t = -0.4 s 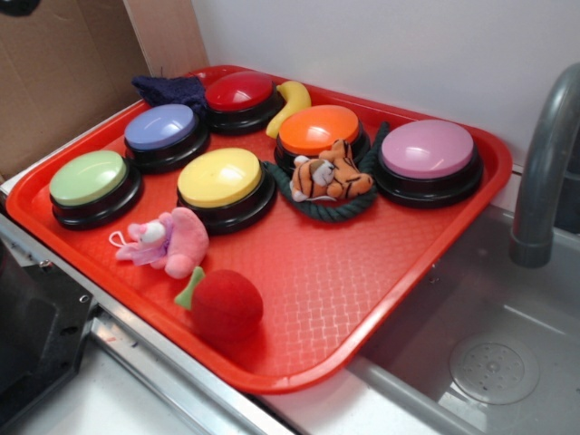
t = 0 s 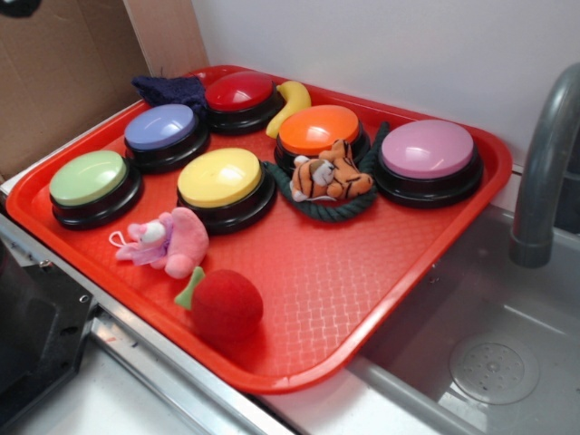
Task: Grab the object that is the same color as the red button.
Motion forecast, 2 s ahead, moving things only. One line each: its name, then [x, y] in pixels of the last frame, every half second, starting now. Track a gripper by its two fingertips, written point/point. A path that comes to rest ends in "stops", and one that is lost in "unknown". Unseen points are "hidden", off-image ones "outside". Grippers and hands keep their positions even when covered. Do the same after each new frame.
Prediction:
robot's right gripper: outside/[29, 12] [79, 39]/[81, 69] [218, 164]/[174, 213] [257, 240]/[205, 297] [258, 273]/[212, 327]

